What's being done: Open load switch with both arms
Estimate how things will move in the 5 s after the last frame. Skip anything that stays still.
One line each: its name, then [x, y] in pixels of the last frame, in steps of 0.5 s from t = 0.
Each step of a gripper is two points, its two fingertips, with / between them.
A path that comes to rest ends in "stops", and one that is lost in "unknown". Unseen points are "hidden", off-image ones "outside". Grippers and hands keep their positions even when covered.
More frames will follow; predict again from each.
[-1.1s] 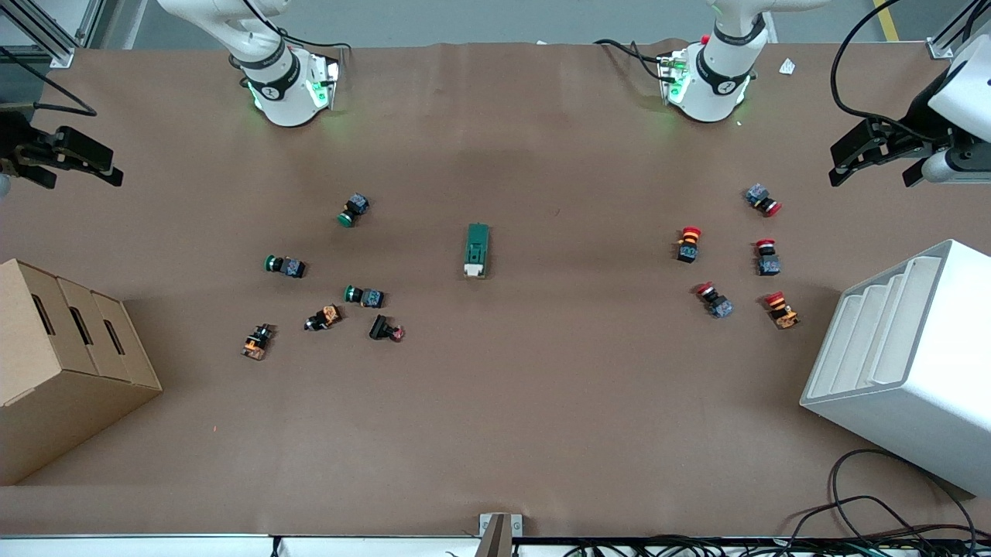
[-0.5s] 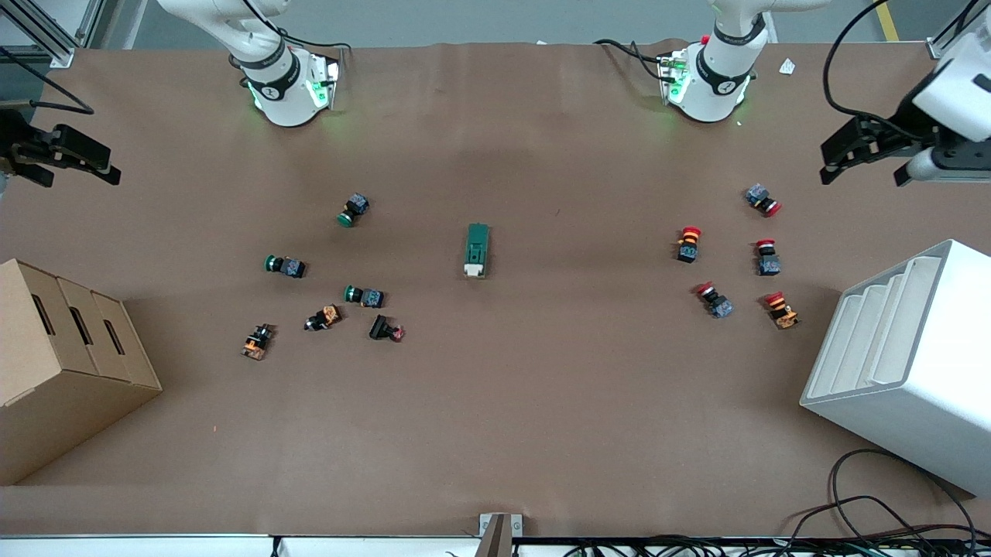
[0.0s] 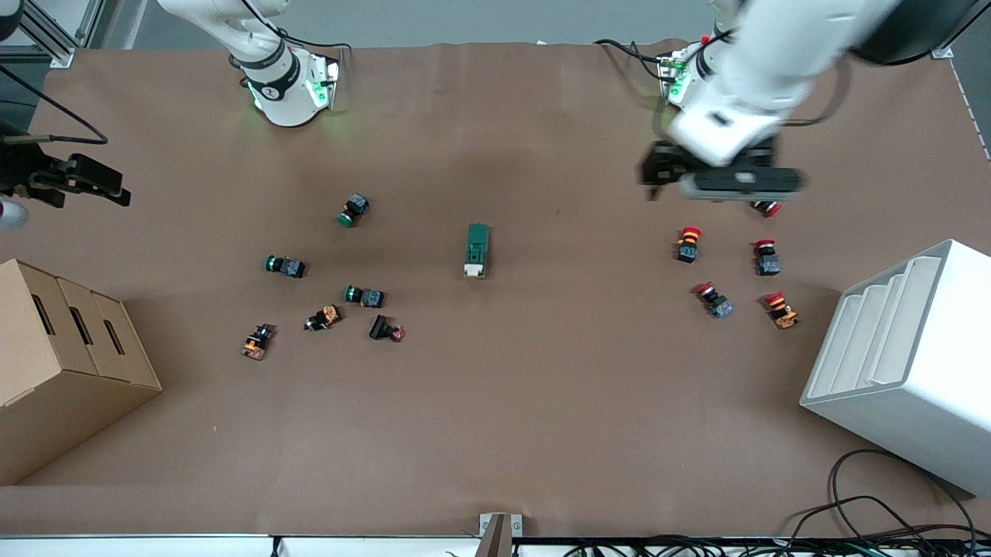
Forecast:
robot's left gripper: [657, 196]/[718, 198] [516, 207]/[566, 203] [477, 222]/[519, 218] [463, 222]/[502, 220] stops
robot's right gripper: [66, 201]/[127, 200] [135, 209]/[189, 222] [277, 227]/[319, 255] [386, 247]/[414, 283] [437, 253]/[458, 288] [452, 247]/[472, 281] [443, 232]/[464, 266] [444, 210]/[467, 244] [441, 213]/[464, 247] [443, 229]/[465, 265] [450, 219]/[473, 253]

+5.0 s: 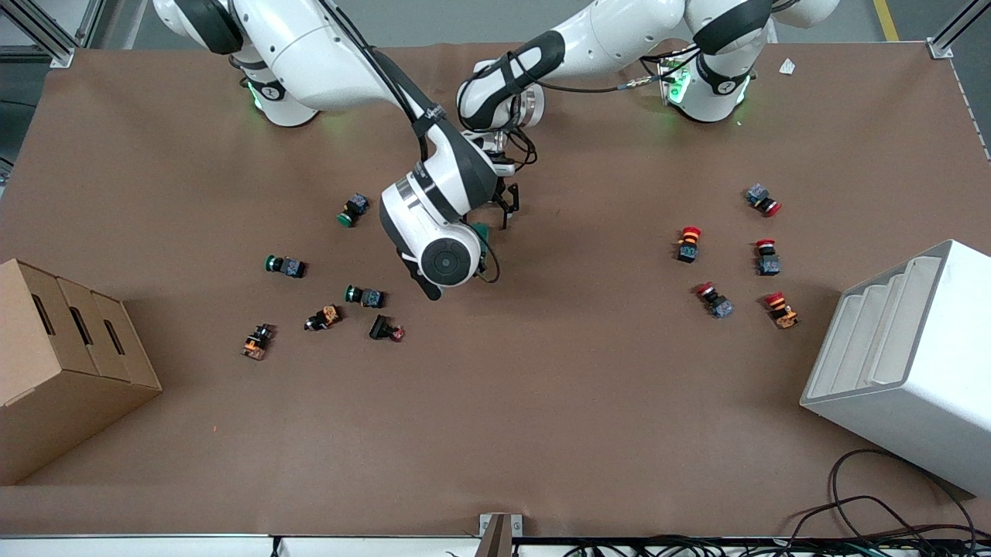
robot's left gripper: [466, 226]/[503, 228] [466, 226]/[503, 228] [467, 226]/[504, 228] [467, 227]/[504, 229] [465, 228]/[502, 229] [460, 223]/[502, 216] [517, 271]/[570, 256] [668, 301]/[730, 287] [804, 229]/[876, 228] [806, 174]/[876, 176] [812, 181]/[881, 185]
robot's right gripper: [450, 220]/[473, 254] [449, 212]/[473, 245] [452, 197]/[475, 228] [450, 199]/[474, 230] [369, 249]/[407, 275] [221, 274]/[273, 279] [102, 273]/[157, 273] [100, 267]/[155, 266] [93, 266]/[149, 265] [76, 253]/[133, 254] [68, 215]/[125, 215]

